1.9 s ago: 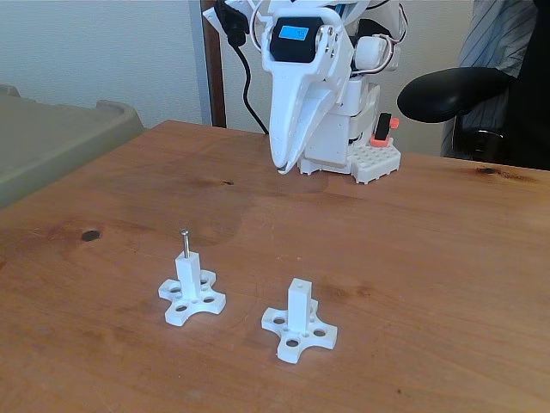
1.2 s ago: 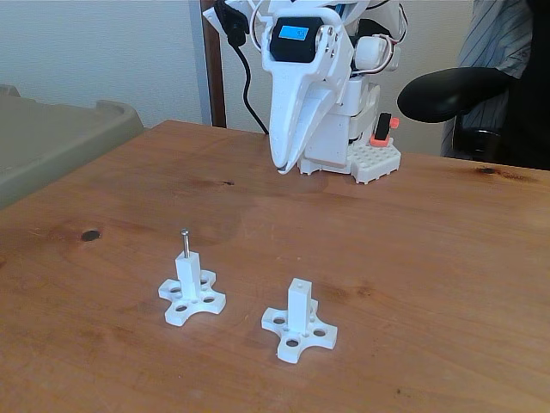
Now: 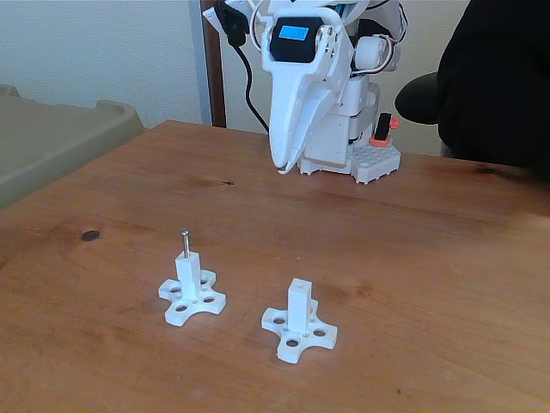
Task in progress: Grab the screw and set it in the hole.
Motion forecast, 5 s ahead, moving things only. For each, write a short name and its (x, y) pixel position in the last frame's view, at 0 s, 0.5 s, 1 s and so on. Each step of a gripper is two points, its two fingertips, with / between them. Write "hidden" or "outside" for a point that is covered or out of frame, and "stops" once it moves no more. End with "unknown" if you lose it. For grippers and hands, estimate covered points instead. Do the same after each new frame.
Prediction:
gripper: (282, 173)/(282, 173) (283, 173)/(283, 173) (283, 172)/(283, 172) (262, 133)/(262, 133) (220, 141)/(212, 140) (199, 159)/(181, 161) (212, 185)/(192, 191) (191, 198)/(166, 205) (195, 213)/(170, 222) (193, 220)/(168, 230) (195, 222)/(171, 234)

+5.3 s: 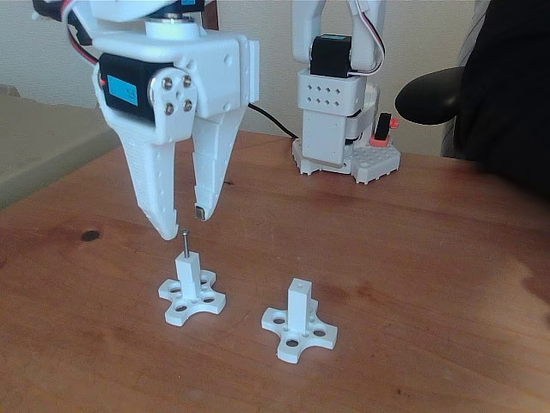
gripper: (200, 224)/(176, 236) (203, 231)/(180, 244) (199, 237)/(175, 251) (198, 237)/(175, 251) (197, 239)/(177, 251) (197, 239)/(177, 251) (200, 240)/(181, 252) (200, 240)/(183, 250) (192, 245)/(177, 254) (188, 247)/(176, 254) (188, 246)/(182, 249)

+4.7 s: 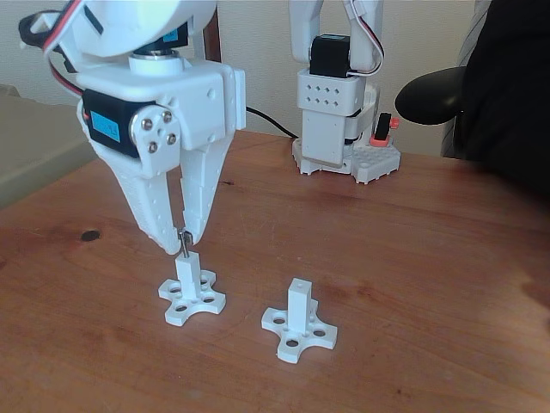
silver screw: (184, 244) (184, 244) (187, 244) (187, 244) (180, 243) (182, 228) (228, 222) (276, 230) (302, 242) (306, 250) (305, 256)
gripper: (188, 247)/(178, 252) (188, 246)/(182, 249) (191, 247)/(187, 250) (188, 250)/(186, 251) (182, 250)/(180, 251) (177, 231)/(175, 232) (238, 213)/(236, 214) (278, 231)/(277, 232) (313, 241)/(312, 242) (313, 248)/(312, 250) (313, 260)/(312, 261)

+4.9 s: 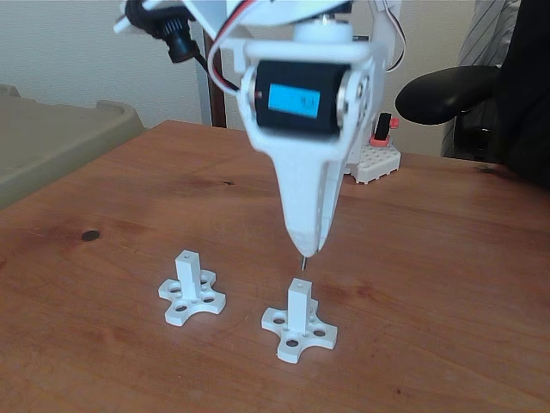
silver screw: (305, 255) (303, 261) (300, 267) (299, 268) (299, 269) (301, 271) stops
gripper: (313, 256)/(312, 257) (307, 267)/(306, 268) (307, 268)/(306, 269) (302, 267)/(301, 268) (307, 268)/(306, 270) (307, 273)/(306, 275) (313, 274)/(312, 276) (313, 274)/(312, 276) (313, 274)/(312, 276) (308, 274)/(307, 275) (308, 274)/(307, 275)

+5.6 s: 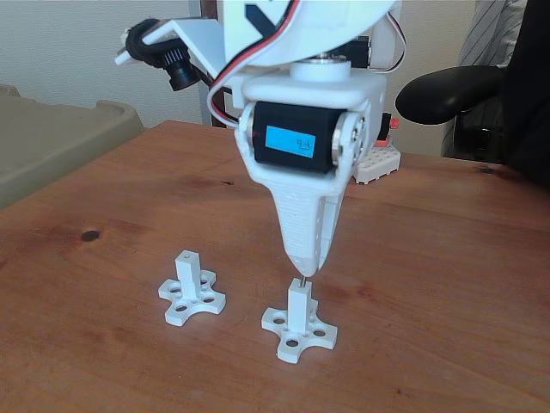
gripper: (313, 274)/(312, 276) (313, 274)/(312, 276) (313, 274)/(312, 276) (307, 273)/(306, 275) (310, 271)/(309, 273) (313, 272)/(312, 273) (312, 277)/(311, 279) (312, 278)/(309, 283) (314, 271)/(303, 288) (295, 245)/(266, 279) (262, 165)/(262, 165)

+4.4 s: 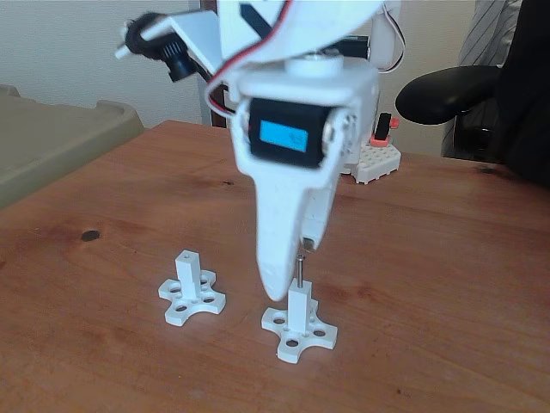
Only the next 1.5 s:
gripper: (308, 258)/(282, 295) (261, 191)/(242, 199) (285, 162)/(285, 162) (286, 176)/(286, 176)

